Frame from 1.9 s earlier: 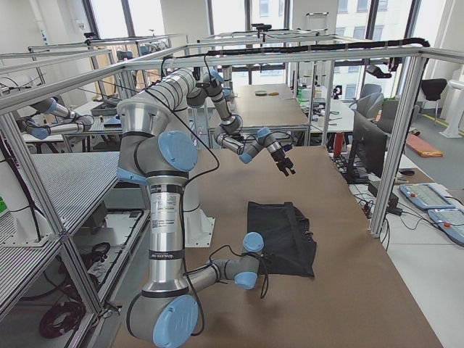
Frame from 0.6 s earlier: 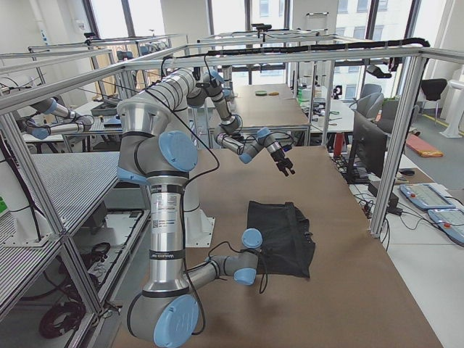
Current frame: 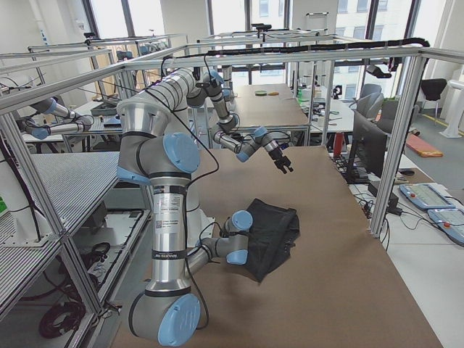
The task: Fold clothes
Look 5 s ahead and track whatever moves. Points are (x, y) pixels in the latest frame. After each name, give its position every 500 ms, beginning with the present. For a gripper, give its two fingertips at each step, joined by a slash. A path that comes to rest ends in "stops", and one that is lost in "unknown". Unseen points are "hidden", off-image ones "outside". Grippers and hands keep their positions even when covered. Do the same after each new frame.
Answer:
black garment: (262, 238) (249, 241) (247, 241) (247, 241) (246, 241) (246, 241) (246, 241) (246, 241) (249, 241) (253, 240) (258, 238)
left gripper: (223, 245)/(220, 246) (204, 246)/(200, 248) (224, 245)/(218, 248) (252, 245)/(244, 247) (255, 245)/(247, 246) (256, 245)/(248, 246) stops
right gripper: (285, 173)/(292, 170) (284, 173)/(290, 170) (272, 180)/(278, 178) (258, 190)/(264, 188) (256, 193)/(261, 191) (254, 195)/(259, 194) (254, 198)/(258, 196) (254, 199)/(257, 199) (259, 199)/(261, 199) (266, 198)/(268, 198) (274, 198)/(276, 197)

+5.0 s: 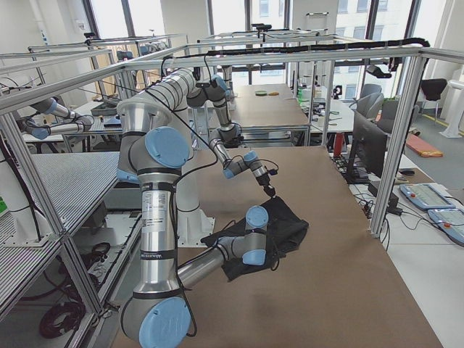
black garment: (257, 239) (272, 238) (285, 237) stops
left gripper: (259, 246)/(251, 247) (260, 246)/(252, 248) (263, 246)/(255, 248) (271, 244)/(264, 246) (280, 242)/(273, 243) (289, 240)/(282, 241) (293, 241)/(287, 243) (295, 243)/(290, 245) (292, 247)/(288, 250) (290, 250)/(285, 253) (290, 256)/(286, 258)
right gripper: (273, 197)/(275, 196) (295, 203)/(297, 201) (315, 207)/(318, 205) (316, 201)/(321, 200) (317, 195)/(324, 195) (318, 190)/(326, 190) (316, 186)/(323, 186) (313, 182)/(320, 182) stops

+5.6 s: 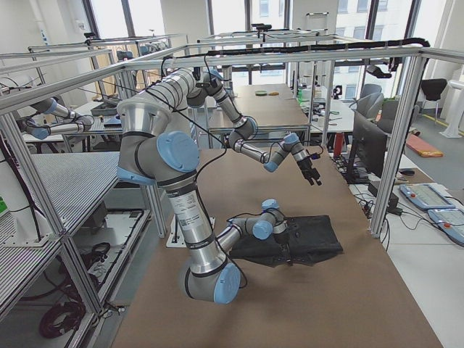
left gripper: (291, 264)/(289, 265) (292, 261)/(289, 262) (292, 258)/(289, 260) (293, 258)/(289, 260) (293, 262)/(290, 264) (294, 266)/(292, 267) (301, 271)/(299, 272) (307, 275)/(304, 276) (309, 270)/(304, 272) (314, 268)/(310, 271) (319, 267)/(315, 269)

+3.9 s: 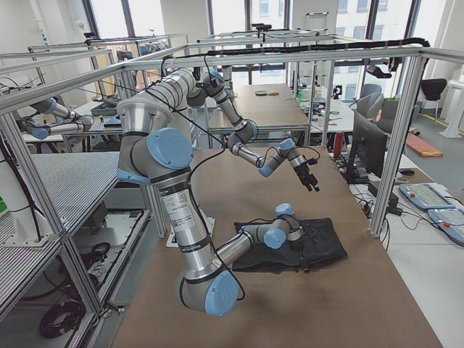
left gripper: (308, 270)/(303, 273) (313, 269)/(309, 271) (318, 267)/(314, 269) (324, 265)/(320, 268) (330, 269)/(327, 271) (337, 273)/(333, 275) (322, 265)/(318, 266) (291, 247)/(285, 248) (274, 246)/(268, 247) (266, 253)/(259, 255) (258, 261)/(250, 263)

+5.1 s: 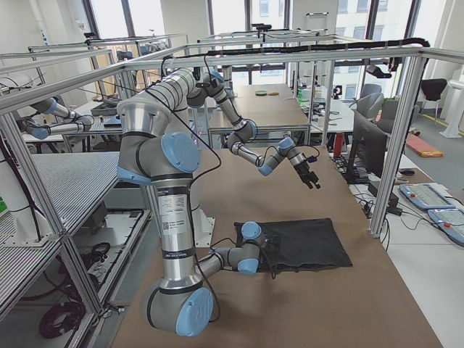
left gripper: (257, 262)/(249, 265) (253, 262)/(245, 264) (249, 261)/(241, 264) (245, 262)/(238, 264) (241, 265)/(236, 266) (238, 268)/(235, 269) (238, 264)/(235, 265) (238, 260)/(236, 261) (238, 256)/(236, 257) (238, 253)/(236, 253) (238, 251)/(236, 252)
right gripper: (311, 189)/(319, 188) (311, 189)/(319, 188) (312, 189)/(320, 188) (312, 188)/(320, 188) (312, 188)/(320, 187) (312, 188)/(320, 187) (312, 188)/(320, 187) (312, 188)/(320, 188) (300, 192)/(308, 191) (287, 196)/(295, 195) (272, 200)/(280, 200)

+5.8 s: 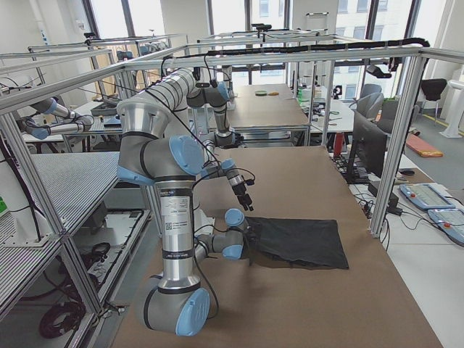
black garment: (292, 241) (292, 241) (292, 241) (292, 241) (292, 241) (288, 240) (283, 239) (279, 237) (280, 238) (284, 239) (287, 240)
left gripper: (238, 251)/(236, 252) (238, 251)/(236, 252) (238, 251)/(236, 252) (238, 251)/(236, 252) (238, 251)/(236, 252) (239, 247)/(237, 247) (241, 241)/(239, 242) (242, 235)/(240, 236) (249, 233)/(247, 234) (259, 232)/(257, 233) (267, 233)/(265, 234)
right gripper: (246, 210)/(252, 210) (240, 212)/(246, 211) (238, 212)/(243, 211) (239, 212)/(243, 211) (240, 212)/(242, 212) (241, 207)/(243, 206) (242, 200)/(245, 199) (244, 192)/(246, 192) (254, 192)/(256, 191) (268, 195)/(270, 194) (274, 195)/(277, 194)

